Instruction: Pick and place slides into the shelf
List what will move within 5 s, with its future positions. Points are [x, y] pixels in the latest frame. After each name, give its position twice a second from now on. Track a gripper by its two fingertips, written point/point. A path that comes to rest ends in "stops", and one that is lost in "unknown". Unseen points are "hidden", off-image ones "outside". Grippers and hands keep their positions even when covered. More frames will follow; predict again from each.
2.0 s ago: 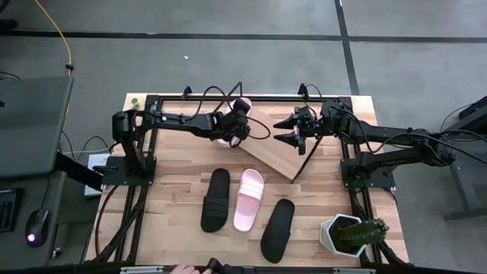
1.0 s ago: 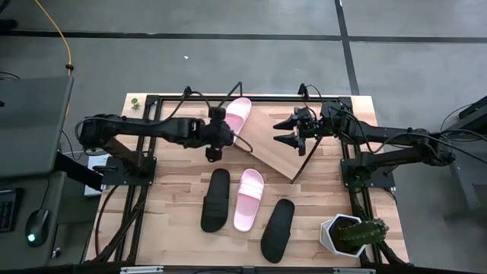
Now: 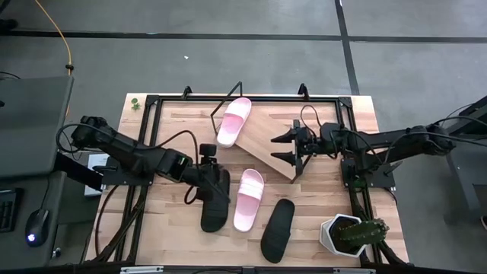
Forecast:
robot's left gripper: [223, 167]/[222, 174] [216, 166]/[217, 174] [218, 169]/[218, 177] [210, 158]/[210, 165] [206, 156]/[206, 164] stops
robot's right gripper: [271, 154]/[270, 142] [271, 160]/[273, 147] [272, 171]/[273, 158] [268, 171]/[270, 157] [253, 180]/[256, 167] [244, 191]/[246, 179] [249, 197]/[252, 186] [250, 200]/[252, 189] [250, 202]/[252, 191] [249, 199]/[251, 188] [249, 197]/[252, 186]

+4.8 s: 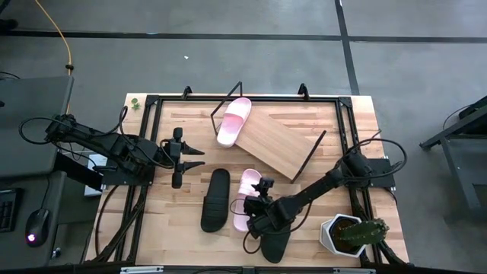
pink slide: [248, 200] [248, 200] [248, 200] [248, 200] [247, 195] [250, 180] [254, 164] [256, 151] [260, 141] [265, 133] [271, 132]
robot's right gripper: [248, 197]/[251, 186] [249, 196]/[252, 186] [250, 193]/[251, 190] [250, 192]/[250, 192] [249, 185]/[249, 185] [255, 170]/[255, 170] [259, 155]/[259, 155] [259, 143]/[259, 143] [259, 128]/[259, 128] [266, 121]/[266, 121] [280, 121]/[280, 121]

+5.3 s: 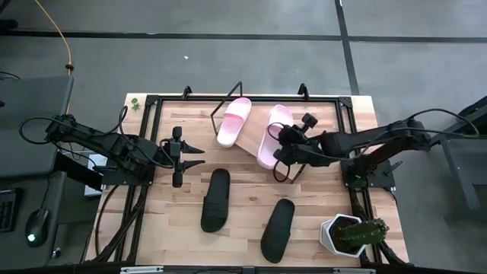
pink slide: [275, 137] [268, 134] [260, 134] [255, 134] [253, 133] [252, 132] [251, 132] [251, 131] [250, 131] [248, 129] [243, 127]
robot's right gripper: [281, 125]/[281, 125] [273, 124]/[273, 124] [266, 124]/[266, 124] [260, 126]/[260, 126] [258, 123]/[258, 123] [254, 123]/[254, 123] [254, 122]/[254, 122] [257, 121]/[257, 121] [257, 118]/[257, 118] [251, 119]/[251, 119] [246, 117]/[246, 117]

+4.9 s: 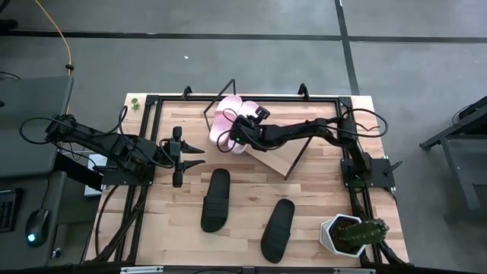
robot's left gripper: [205, 153]/[205, 160] [205, 153]/[205, 160] [205, 153]/[205, 160] [205, 153]/[205, 160] [205, 153]/[205, 160] [205, 153]/[205, 160] [205, 153]/[205, 161] [205, 153]/[205, 161] [204, 158]/[204, 165] [201, 177]/[198, 184] [197, 180]/[194, 187]
robot's right gripper: [246, 116]/[246, 116] [246, 115]/[246, 115] [245, 118]/[246, 117] [243, 121]/[247, 117] [241, 124]/[245, 119] [232, 127]/[236, 122] [238, 142]/[241, 136] [235, 162]/[237, 155] [238, 184]/[240, 177] [234, 190]/[236, 183] [231, 197]/[232, 189]

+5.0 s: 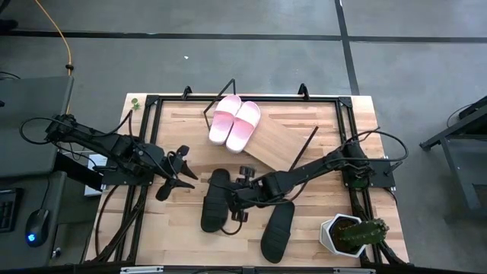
robot's right gripper: [231, 197]/[232, 189] [224, 201]/[224, 194] [223, 203]/[223, 196] [221, 202]/[221, 195] [221, 202]/[221, 195] [221, 204]/[220, 197] [221, 207]/[220, 201] [221, 209]/[220, 203] [221, 210]/[220, 204] [220, 205]/[220, 205] [219, 206]/[219, 205]

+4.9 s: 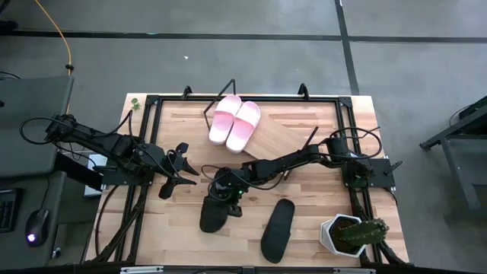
black slide: [216, 201] [215, 200] [217, 196] [218, 192] [219, 188] [228, 177] [237, 166] [245, 156] [253, 146] [266, 132] [280, 117]
robot's right gripper: [220, 205]/[220, 205] [218, 205]/[218, 205] [218, 204]/[218, 204] [219, 202]/[219, 202] [221, 199]/[221, 199] [227, 190]/[226, 190] [237, 176]/[237, 175] [247, 165]/[247, 164] [251, 157]/[251, 157] [259, 154]/[259, 154] [279, 129]/[279, 128]

